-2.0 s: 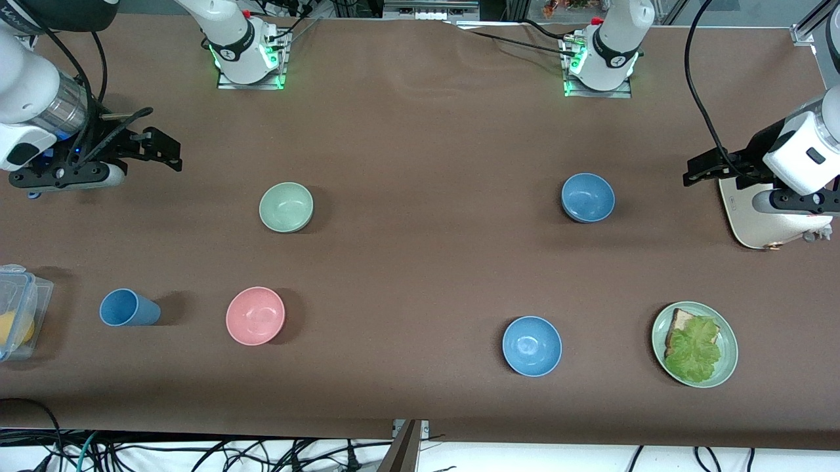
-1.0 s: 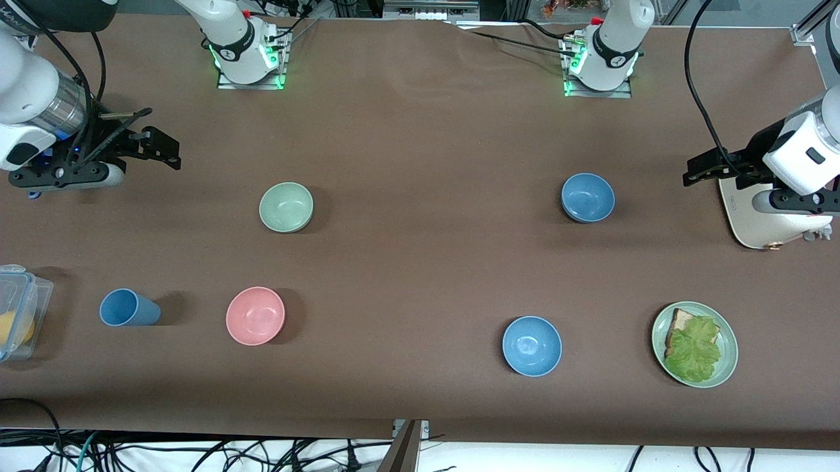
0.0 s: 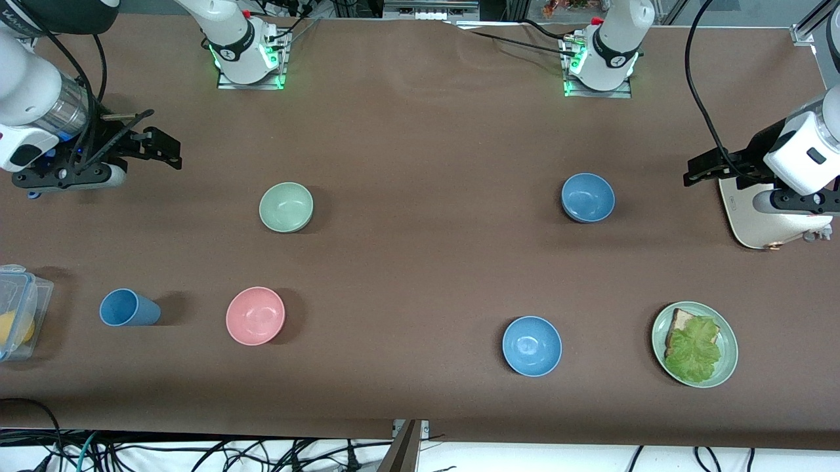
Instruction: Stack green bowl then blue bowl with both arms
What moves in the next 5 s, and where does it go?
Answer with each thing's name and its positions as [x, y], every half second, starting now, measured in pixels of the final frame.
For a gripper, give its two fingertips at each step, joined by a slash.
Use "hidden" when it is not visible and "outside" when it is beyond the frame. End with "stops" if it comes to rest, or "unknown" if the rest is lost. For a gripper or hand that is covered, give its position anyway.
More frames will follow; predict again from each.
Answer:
green bowl: [286, 207] [286, 207] [286, 207] [286, 207] [286, 207] [287, 207] [289, 207] [297, 208] [335, 217] [418, 223] [430, 227]
robot's right gripper: [129, 168]/[178, 165] [129, 169]/[178, 165] [129, 169]/[178, 165] [138, 171]/[186, 167] [186, 202]/[226, 200] [232, 211]/[268, 208] [257, 212]/[285, 211] [272, 213]/[275, 213] [304, 219]/[306, 219] [394, 219]/[395, 219] [417, 227]/[420, 228]

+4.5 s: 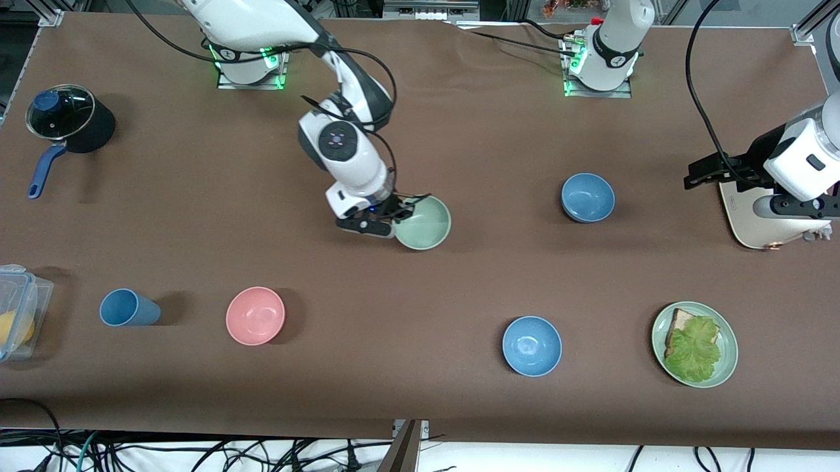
green bowl: [421, 223] [430, 228] [439, 232] stops
blue bowl: [588, 198] [588, 198] [588, 198] [588, 198] [588, 198] [588, 198] [588, 198] [588, 198] [589, 198] [582, 202] [538, 209]
robot's left gripper: [687, 184]/[735, 186] [686, 186]/[734, 188] [684, 185]/[732, 187] [653, 191]/[697, 193] [646, 207]/[684, 206] [622, 204]/[655, 205] [613, 202]/[642, 205] [605, 199]/[631, 202] [608, 200]/[615, 201] [609, 203]/[610, 204] [554, 213]/[555, 214]
robot's right gripper: [396, 219]/[398, 219] [417, 227]/[421, 228] [377, 240]/[404, 249] [250, 236]/[291, 245] [160, 209]/[204, 212] [125, 172]/[171, 175] [117, 170]/[163, 172] [109, 168]/[156, 169] [98, 162]/[145, 164] [86, 163]/[135, 165] [92, 171]/[140, 172]

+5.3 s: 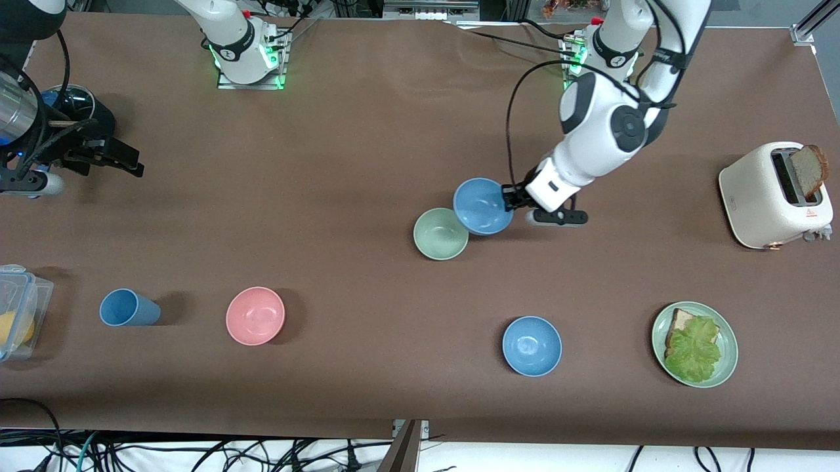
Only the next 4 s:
blue bowl: [483, 207] [449, 214] [443, 217] [443, 223] [442, 232] stops
robot's left gripper: [506, 207]/[507, 207] [467, 212]/[468, 212] [465, 214]/[466, 214] [465, 219]/[467, 219] [458, 224]/[470, 223] [460, 234]/[485, 231] [538, 228]/[582, 225] [653, 202]/[698, 199] [687, 193]/[736, 196]
robot's right gripper: [91, 171]/[140, 172] [92, 171]/[141, 172] [92, 171]/[141, 172] [92, 171]/[141, 172] [93, 171]/[141, 172] [93, 171]/[142, 172] [94, 174]/[143, 175] [109, 178]/[159, 176] [101, 178]/[151, 178]

